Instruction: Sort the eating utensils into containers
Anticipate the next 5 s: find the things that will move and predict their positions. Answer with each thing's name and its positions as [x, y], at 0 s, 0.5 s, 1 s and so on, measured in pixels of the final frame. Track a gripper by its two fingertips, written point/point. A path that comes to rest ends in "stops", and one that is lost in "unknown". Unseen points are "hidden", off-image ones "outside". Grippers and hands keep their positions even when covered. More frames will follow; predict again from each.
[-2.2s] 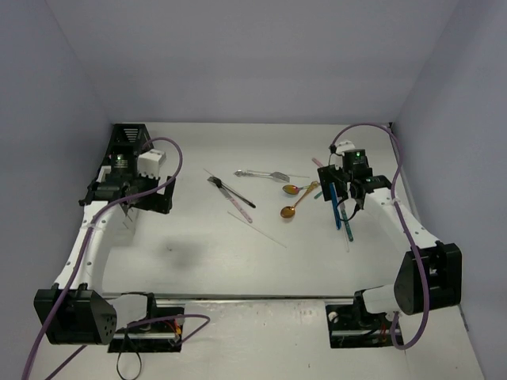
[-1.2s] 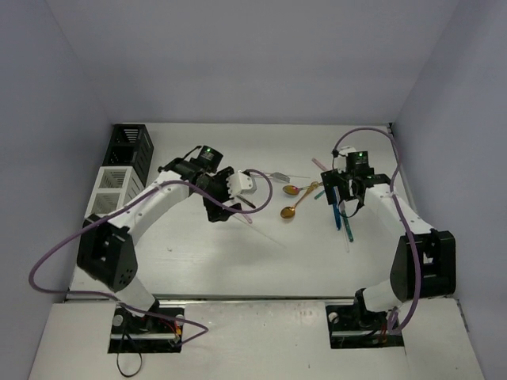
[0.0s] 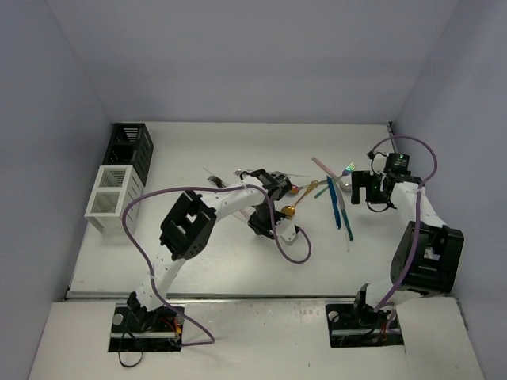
white chopstick: [257, 229] [258, 232] [259, 236] hidden [114, 105] [105, 99] [111, 107] [116, 118] hidden [116, 121] [116, 121]
robot's left gripper: [263, 230]/[258, 235] [263, 236]/[261, 238] [264, 230]/[263, 233] [193, 124]/[195, 126] [101, 87]/[104, 87] [104, 97]/[106, 97] [109, 104]/[112, 104] [113, 117]/[124, 116] [115, 93]/[128, 97] [149, 140]/[161, 144] [152, 147]/[166, 152]
robot's right gripper: [352, 201]/[380, 200] [358, 201]/[385, 201] [357, 202]/[384, 202] [355, 191]/[382, 192] [347, 192]/[372, 192] [346, 193]/[371, 193] [344, 195]/[369, 196] [331, 193]/[356, 190] [314, 192]/[332, 186] [272, 174]/[278, 171] [248, 190]/[254, 186]

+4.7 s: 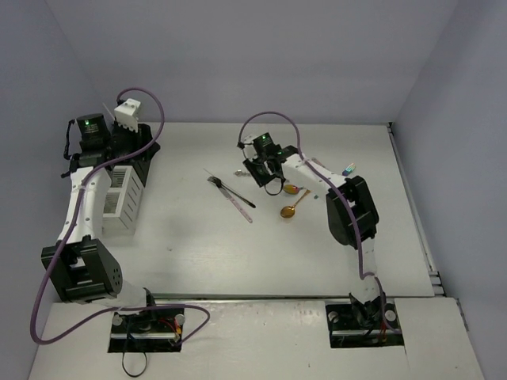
white chopstick: [227, 187] [227, 187] [227, 187] [227, 187] [230, 186] [225, 166] [213, 146] [203, 162] [196, 169] [166, 154] [122, 121]
robot's left gripper: [148, 142]/[161, 146] [154, 151]/[169, 156] [155, 155]/[170, 160] [154, 155]/[170, 160] [154, 155]/[170, 160] [152, 153]/[168, 155] [167, 149]/[177, 143] [179, 150]/[186, 143] [185, 151]/[186, 149] [169, 140]/[170, 140] [114, 91]/[117, 91]
robot's right gripper: [258, 183]/[263, 179] [246, 189]/[251, 184] [240, 194]/[245, 190] [239, 196]/[244, 191] [240, 195]/[241, 194] [240, 182]/[241, 181] [225, 161]/[226, 159] [209, 173]/[210, 172] [203, 178]/[204, 176] [204, 185]/[223, 163] [256, 165]/[280, 151]

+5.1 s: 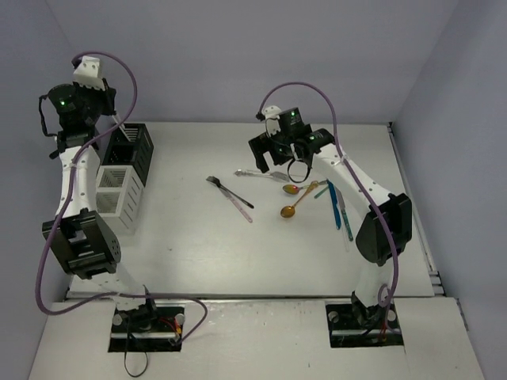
white chopstick: [278, 174] [278, 174] [278, 174] [278, 174] [278, 174] [278, 174] [277, 174] [277, 174] [274, 172] [262, 160] [246, 159]
robot's left gripper: [113, 90]/[116, 90] [110, 100]/[112, 100] [111, 113]/[124, 112] [106, 98]/[128, 100] [124, 115]/[144, 122] [141, 125]/[160, 133] [142, 128]/[161, 135] [142, 130]/[161, 137] [143, 134]/[162, 141] [143, 141]/[163, 149] [152, 153]/[167, 175]
robot's right gripper: [257, 166]/[281, 152] [271, 164]/[296, 153] [289, 163]/[305, 154] [304, 165]/[309, 162] [291, 161]/[297, 158] [270, 171]/[276, 166] [269, 177]/[274, 172] [268, 178]/[272, 173] [269, 178]/[270, 177] [257, 163]/[258, 161] [241, 162]/[243, 161]

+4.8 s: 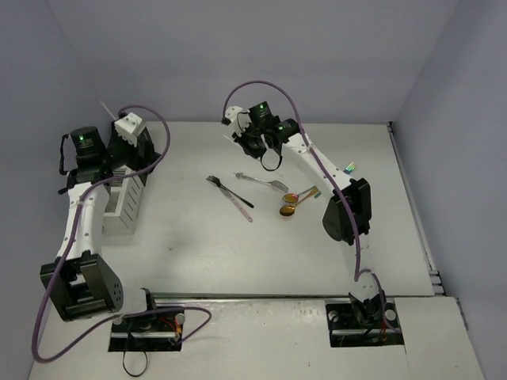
white chopstick: [253, 152] [237, 169] [237, 189] [234, 188] [232, 188] [225, 193] [181, 179] [140, 129] [120, 109] [115, 113] [118, 119]
robot's left gripper: [144, 144]/[164, 156] [194, 181]/[195, 204] [237, 209]/[225, 225] [243, 202]/[232, 216] [247, 206]/[245, 208] [246, 210]/[245, 213] [206, 158]/[208, 161] [133, 103]/[136, 103] [102, 68]/[104, 68] [104, 89]/[106, 89] [98, 101]/[116, 99]
robot's right gripper: [246, 154]/[247, 152] [234, 169]/[236, 168] [231, 182]/[232, 182] [229, 180]/[231, 180] [228, 182]/[229, 182] [231, 159]/[248, 163] [326, 136]/[342, 139] [341, 167]/[356, 165] [341, 171]/[356, 169] [342, 184]/[348, 183] [342, 206]/[345, 205]

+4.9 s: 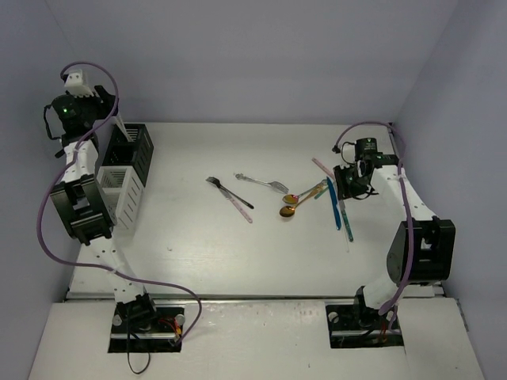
white chopstick: [343, 220] [343, 220] [343, 220] [343, 220] [341, 220] [341, 220] [341, 220] [341, 220] [339, 220] [342, 219] [320, 177]
blue knife: [334, 203] [334, 203] [334, 203] [334, 203] [334, 203] [333, 203] [333, 203] hidden hidden [320, 204] [318, 205]
robot's left gripper: [100, 99]/[115, 97] [80, 78]/[104, 80] [85, 88]/[109, 92] [83, 88]/[108, 91] [84, 90]/[108, 93] [82, 90]/[106, 93] stops
robot's right gripper: [339, 198]/[344, 197] [347, 222]/[349, 222] [345, 238]/[350, 237] [345, 240]/[350, 238] [339, 241]/[344, 239] [350, 240]/[356, 238] [351, 227]/[356, 224] [336, 234]/[342, 230] [337, 237]/[343, 234] [344, 234]/[346, 233] [340, 211]/[342, 210]

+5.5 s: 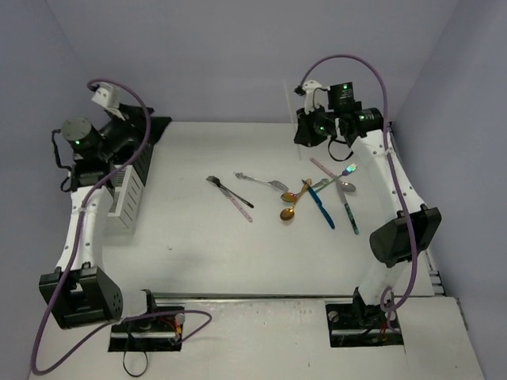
white chopstick: [292, 120] [227, 155] [227, 164] [205, 150] [117, 111] [107, 110] [114, 118] [115, 122] stops
robot's left gripper: [154, 110]/[171, 117] [224, 149]/[231, 158] [227, 158]/[228, 160] [205, 147]/[207, 148] [100, 95]/[103, 96] [102, 102]/[105, 102] [104, 117]/[120, 115] [132, 122]/[150, 125] [144, 147]/[161, 149] [144, 149]/[161, 150] [141, 152]/[158, 152]
robot's right gripper: [294, 142]/[296, 141] [236, 175]/[237, 173] [234, 185]/[235, 183] [243, 179]/[258, 160] [278, 178]/[297, 166] [284, 182]/[303, 170] [284, 178]/[295, 172] [279, 181]/[289, 176] [247, 201]/[253, 195] [246, 205]/[252, 199] [236, 198]/[240, 192]

